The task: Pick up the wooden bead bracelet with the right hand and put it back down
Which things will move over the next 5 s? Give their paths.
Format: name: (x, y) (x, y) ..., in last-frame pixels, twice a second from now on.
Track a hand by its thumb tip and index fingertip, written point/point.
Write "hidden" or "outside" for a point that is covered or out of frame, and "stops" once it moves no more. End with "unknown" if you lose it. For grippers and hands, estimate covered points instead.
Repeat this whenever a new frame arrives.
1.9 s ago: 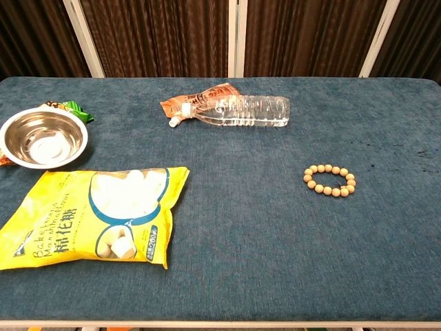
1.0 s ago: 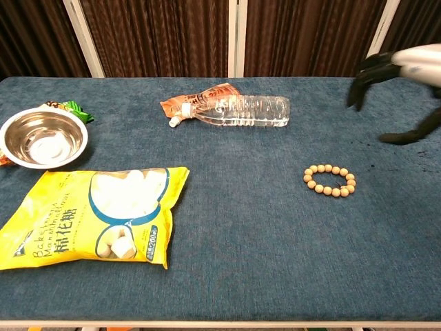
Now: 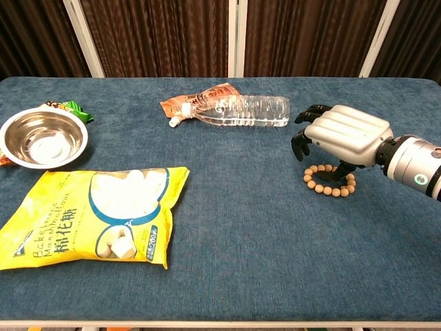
wooden bead bracelet: (329, 181) (330, 178) (330, 160) (329, 147) (332, 141) (327, 122) (322, 102) (323, 95) (320, 96) (322, 93) (326, 95)
right robot hand: (316, 174)/(300, 160) (316, 172)/(307, 167) (329, 144)/(321, 138) (339, 129)/(332, 120) (346, 124)/(336, 115) (353, 82)/(330, 100) (360, 36)/(326, 82) (367, 21)/(324, 78) (362, 39)/(322, 80) (367, 23)/(321, 79) (363, 19)/(344, 75)

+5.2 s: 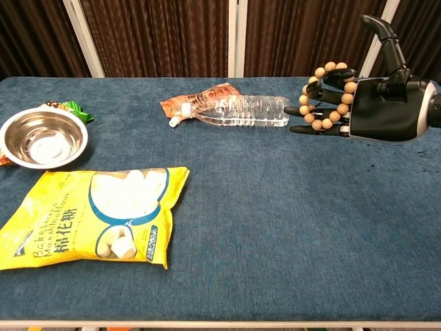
wooden bead bracelet: (328, 96) (329, 93) (327, 90) (332, 86) (337, 77) (334, 72) (330, 77) (321, 84) (317, 86) (318, 88) (327, 84)
right robot hand: (362, 18)/(354, 73) (340, 54)/(317, 76) (338, 64)/(306, 74) (343, 62)/(309, 70) (351, 54)/(311, 59) (354, 66)/(312, 58) (342, 59)/(311, 66) (332, 57)/(305, 76) (331, 60)/(304, 79) (332, 64)/(311, 81) (341, 49)/(329, 74)

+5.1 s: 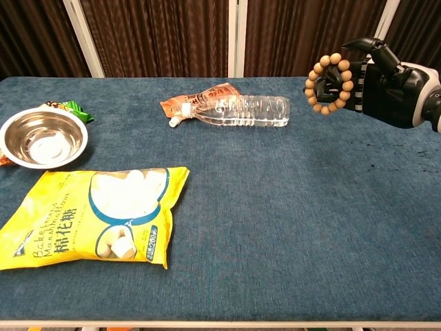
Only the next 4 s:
wooden bead bracelet: (329, 83) (334, 78) (338, 80) (332, 72) (336, 64) (338, 88) (330, 132) (321, 171) (321, 171)
right robot hand: (342, 46)/(333, 72) (356, 54)/(347, 70) (358, 59)/(348, 68) (349, 74)/(318, 57) (371, 21)/(321, 46) (367, 48)/(325, 73) (351, 113)/(340, 101) (391, 123)/(387, 81) outside

